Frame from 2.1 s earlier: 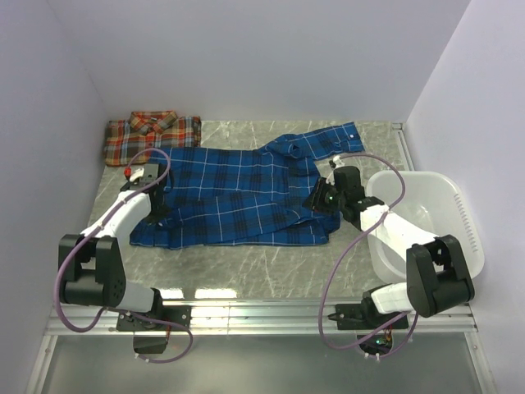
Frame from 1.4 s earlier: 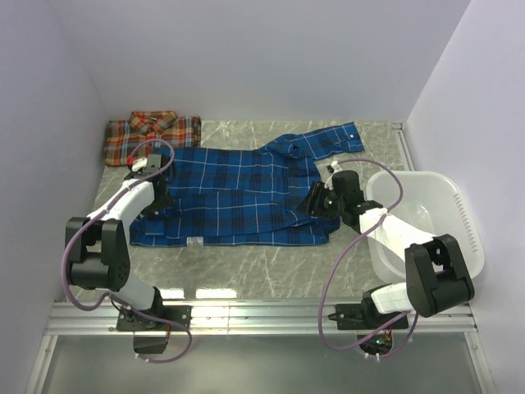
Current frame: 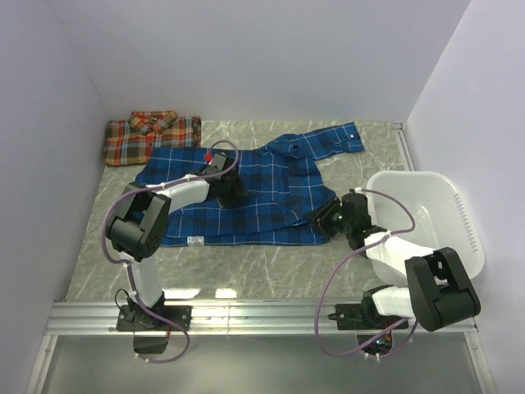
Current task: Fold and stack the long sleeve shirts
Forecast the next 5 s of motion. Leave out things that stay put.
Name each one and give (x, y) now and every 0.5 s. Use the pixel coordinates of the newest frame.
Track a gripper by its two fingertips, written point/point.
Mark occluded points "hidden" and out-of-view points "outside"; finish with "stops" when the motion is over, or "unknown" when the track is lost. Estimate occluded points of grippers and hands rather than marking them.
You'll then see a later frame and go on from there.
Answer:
robot's left gripper: (235, 204)/(248, 198) (234, 203)/(246, 197) (233, 204)/(244, 197) (232, 204)/(243, 197) (231, 204)/(240, 196) (231, 204)/(241, 195) (230, 204)/(242, 195) (229, 204)/(241, 195) (211, 192)/(228, 180) (168, 225)/(176, 211) (163, 227)/(166, 210)
robot's right gripper: (304, 215)/(309, 221) (308, 218)/(311, 222) (306, 215)/(309, 219) (308, 216)/(308, 216) (311, 222)/(311, 222) (306, 211)/(315, 220) (269, 202)/(278, 208) (295, 211)/(304, 219) (282, 198)/(292, 203) (247, 200)/(256, 204) (267, 196)/(276, 202)

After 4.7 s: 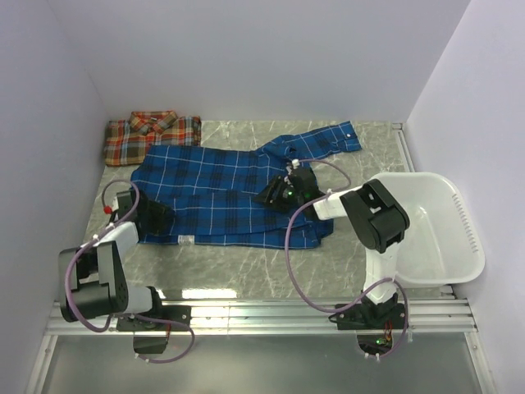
blue plaid shirt: (241, 193) (240, 195) (240, 195) (240, 195) (240, 198) (240, 198) (241, 198) (246, 212) (246, 217) stops
robot's left gripper: (165, 224)/(170, 210) (150, 223)/(158, 201) (155, 220)/(173, 201) (160, 232)/(177, 213) (157, 237)/(173, 216) (158, 217)/(178, 199) (173, 222)/(193, 207) (177, 240)/(195, 222) (159, 223)/(178, 202) (145, 192)/(156, 174) (151, 185)/(159, 170)
robot's right gripper: (254, 200)/(262, 205) (271, 191)/(282, 194) (260, 217)/(274, 213) (285, 241)/(296, 238) (302, 240)/(314, 239) (279, 214)/(296, 211) (267, 226)/(282, 222) (277, 251)/(292, 246) (280, 226)/(299, 220) (294, 187)/(319, 188) (295, 186)/(319, 187)

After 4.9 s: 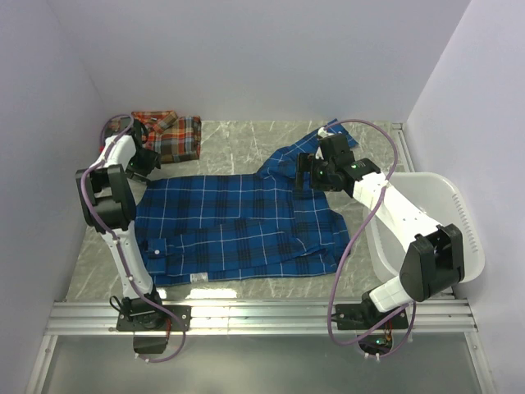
robot's left gripper: (151, 185)/(159, 170) (152, 192)/(159, 178) (152, 192)/(153, 189) stops
robot's right gripper: (295, 186)/(319, 187) (294, 189)/(318, 189) (293, 186)/(317, 187) (295, 169)/(318, 175) (300, 155)/(317, 166) (299, 167)/(314, 174) (307, 167)/(324, 170) (307, 175)/(317, 175) (304, 176)/(312, 174) (306, 183)/(309, 182) (309, 178)/(309, 178)

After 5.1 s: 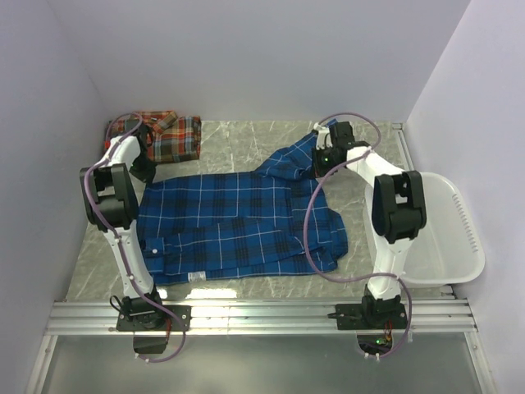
blue plaid shirt: (243, 218) (240, 214) (243, 220) (246, 226) (246, 228) (245, 228) (245, 228) (245, 228) (244, 229) (241, 232) (239, 235)
robot's left gripper: (149, 184)/(149, 184) (143, 170)/(143, 170) (143, 189)/(143, 189) (141, 209)/(141, 209) (139, 220)/(141, 217) (130, 208)/(145, 188) (141, 198)/(160, 179) (151, 204)/(172, 189) stops
robot's right gripper: (311, 177)/(311, 177) (318, 175)/(318, 175) (315, 194)/(315, 194) (320, 206)/(320, 206) (315, 214)/(326, 214) (309, 186)/(329, 187) (310, 155)/(330, 163) (313, 159)/(328, 169) (312, 162)/(318, 165) (306, 160)/(306, 160) (280, 160)/(280, 160)

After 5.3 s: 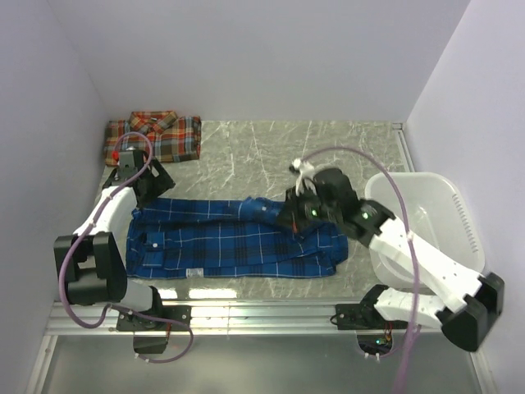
blue plaid shirt: (237, 237) (239, 240) (240, 243) (238, 238) (234, 229) (231, 223) stops
robot's left gripper: (150, 201)/(171, 186) (150, 200)/(172, 184) (156, 203)/(177, 187) (152, 214)/(168, 195) (144, 197)/(157, 177) (138, 190)/(154, 169) (150, 207)/(165, 188) (181, 195)/(205, 186) (235, 239)/(256, 247) (251, 253)/(256, 256) (257, 244)/(257, 244)
robot's right gripper: (275, 220)/(275, 220) (285, 280)/(287, 278) (292, 235)/(307, 230) (301, 213)/(314, 218) (299, 179)/(313, 186) (296, 173)/(310, 180) (292, 197)/(305, 205) (305, 181)/(323, 189) (313, 186)/(336, 192) (316, 189)/(340, 195) (316, 190)/(340, 196)

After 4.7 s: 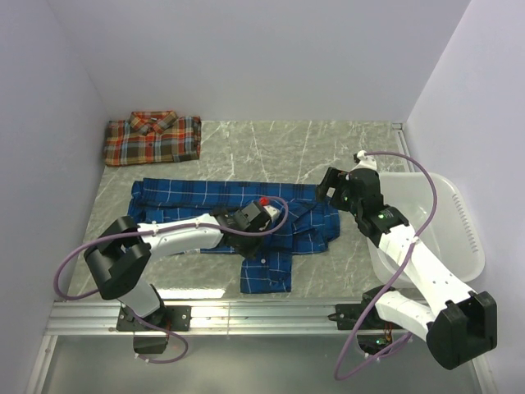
robot's left gripper: (254, 256)/(254, 256) (233, 199)/(233, 199) (187, 198)/(187, 198) (172, 179)/(172, 179) (163, 170)/(163, 170) (163, 172)/(163, 172) (159, 195)/(159, 195) (158, 200)/(158, 200) (146, 212)/(160, 192) (210, 220)/(229, 212) (243, 222)/(257, 222)
robot's right gripper: (316, 190)/(340, 195) (316, 190)/(339, 196) (298, 202)/(319, 202) (276, 214)/(294, 208) (275, 215)/(291, 209) (281, 215)/(286, 212) (286, 201)/(286, 201) (287, 213)/(287, 213) (279, 204)/(287, 201) (279, 202)/(288, 199) (283, 210)/(289, 208)

